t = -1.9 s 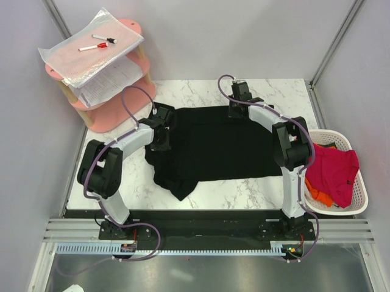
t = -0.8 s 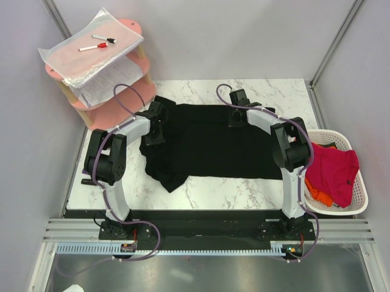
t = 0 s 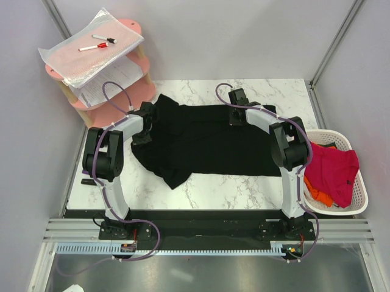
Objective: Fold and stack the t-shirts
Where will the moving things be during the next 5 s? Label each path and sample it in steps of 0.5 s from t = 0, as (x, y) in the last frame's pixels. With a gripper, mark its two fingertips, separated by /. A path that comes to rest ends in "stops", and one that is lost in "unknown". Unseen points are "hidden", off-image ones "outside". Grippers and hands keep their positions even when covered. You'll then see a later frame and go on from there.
robot's left gripper: (138, 146)/(138, 146) (133, 145)/(152, 143) (145, 149)/(164, 146) (141, 147)/(159, 142) (137, 148)/(155, 143) (154, 141)/(174, 139) (172, 169)/(191, 170) (172, 177)/(191, 178) (181, 194)/(201, 197) (175, 186)/(196, 188) (155, 175)/(175, 173)
robot's right gripper: (236, 124)/(236, 124) (231, 125)/(249, 125) (229, 126)/(246, 125) (232, 129)/(250, 128) (233, 127)/(251, 127) (229, 124)/(248, 123) (223, 131)/(241, 130) (218, 121)/(235, 120) (218, 121)/(235, 120) (223, 124)/(241, 123) (233, 135)/(251, 135)

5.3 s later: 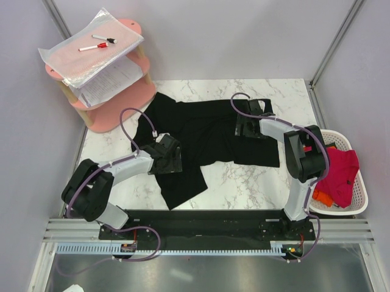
black t-shirt: (200, 139) (201, 137) (201, 137) (201, 137) (201, 137) (201, 138) (201, 138) (200, 137) (200, 132) (199, 127) (201, 124)
robot's left gripper: (158, 171)/(177, 169) (151, 169)/(171, 165) (153, 164)/(173, 160) (156, 189)/(175, 186) (158, 193)/(177, 192) (169, 195)/(169, 195) (167, 196)/(167, 196) (168, 183)/(168, 183) (166, 152)/(166, 152) (162, 129)/(162, 129) (160, 114)/(160, 114)
robot's right gripper: (240, 134)/(259, 137) (244, 129)/(262, 133) (239, 132)/(258, 134) (259, 148)/(277, 156) (266, 152)/(284, 163) (273, 151)/(288, 164) (279, 155)/(279, 155) (279, 151)/(279, 151) (277, 133)/(277, 133) (273, 121)/(273, 121) (270, 118)/(270, 118)

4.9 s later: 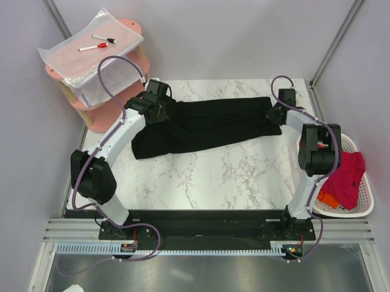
robot's left gripper: (159, 118)/(159, 118) (163, 104)/(163, 104) (167, 95)/(167, 95) (157, 107)/(175, 106) (165, 121)/(184, 122) (167, 131)/(186, 132) (174, 120)/(192, 120) (179, 105)/(197, 104) (170, 124)/(188, 122) (176, 130)/(194, 129) (183, 112)/(200, 110)
robot's right gripper: (270, 118)/(270, 118) (270, 117)/(270, 117) (261, 110)/(275, 121) (254, 108)/(269, 117) (250, 107)/(266, 115) (249, 107)/(265, 115) stops

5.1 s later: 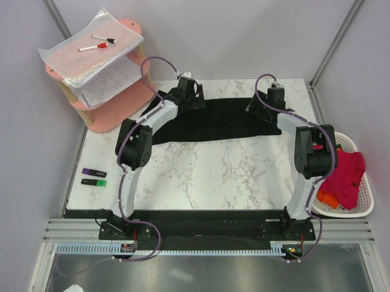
black t-shirt: (206, 119) (206, 119) (208, 119) (211, 120) (215, 123) (218, 137) (209, 142) (207, 143) (207, 143) (210, 142) (217, 141)
robot's left gripper: (185, 106)/(202, 104) (183, 108)/(200, 105) (178, 112)/(196, 110) (170, 132)/(189, 131) (169, 132)/(187, 131) (168, 120)/(186, 120) (163, 122)/(182, 122) (180, 146)/(198, 149) (184, 151)/(203, 154) (181, 149)/(199, 152) (181, 144)/(200, 147)
robot's right gripper: (247, 109)/(262, 116) (247, 109)/(262, 116) (227, 100)/(244, 102) (231, 106)/(248, 107) (236, 116)/(253, 117) (227, 148)/(245, 147) (208, 145)/(227, 141) (203, 109)/(221, 108) (197, 103)/(213, 102) (186, 109)/(201, 106) (200, 102)/(216, 101)

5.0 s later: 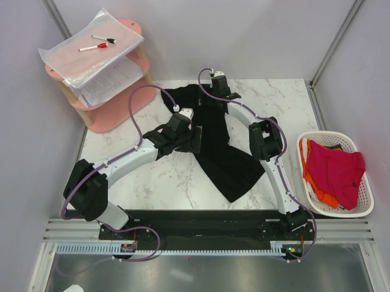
black t-shirt: (216, 141) (231, 136) (231, 136) (230, 135) (224, 138) (217, 142) stops
robot's left gripper: (181, 144)/(200, 147) (212, 162)/(229, 169) (214, 164)/(231, 171) (209, 164)/(226, 171) (193, 168)/(211, 173) (181, 162)/(201, 167) (161, 150)/(180, 148) (164, 155)/(183, 152) stops
robot's right gripper: (200, 102)/(216, 101) (228, 92)/(243, 95) (228, 92)/(244, 95) (228, 92)/(244, 95) (227, 97)/(242, 100) (218, 88)/(236, 89) (200, 146)/(216, 143) (206, 165)/(219, 161) (204, 174)/(210, 172) (208, 175)/(208, 175) (213, 178)/(213, 178)

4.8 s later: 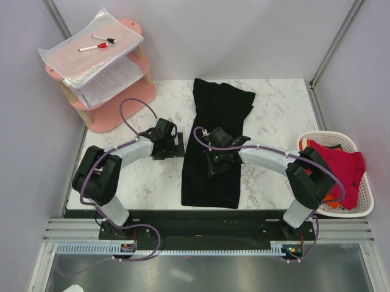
black t-shirt: (217, 142) (218, 144) (218, 144) (218, 144) (218, 144) (217, 143) (218, 129) (219, 123) (219, 120) stops
robot's left gripper: (165, 158)/(183, 155) (165, 157)/(183, 155) (164, 164)/(182, 162) (176, 181)/(191, 180) (187, 195)/(194, 195) (189, 199)/(189, 199) (194, 163)/(194, 163) (197, 136)/(197, 136) (198, 123)/(199, 122) (183, 126)/(199, 124) (179, 135)/(195, 133)
robot's right gripper: (210, 175)/(210, 175) (217, 180)/(217, 180) (213, 163)/(233, 160) (236, 178)/(254, 181) (231, 196)/(241, 199) (233, 194)/(233, 194) (233, 166)/(233, 166) (236, 137)/(236, 137) (236, 129)/(239, 129) (235, 117)/(241, 118) (208, 134)/(208, 134)

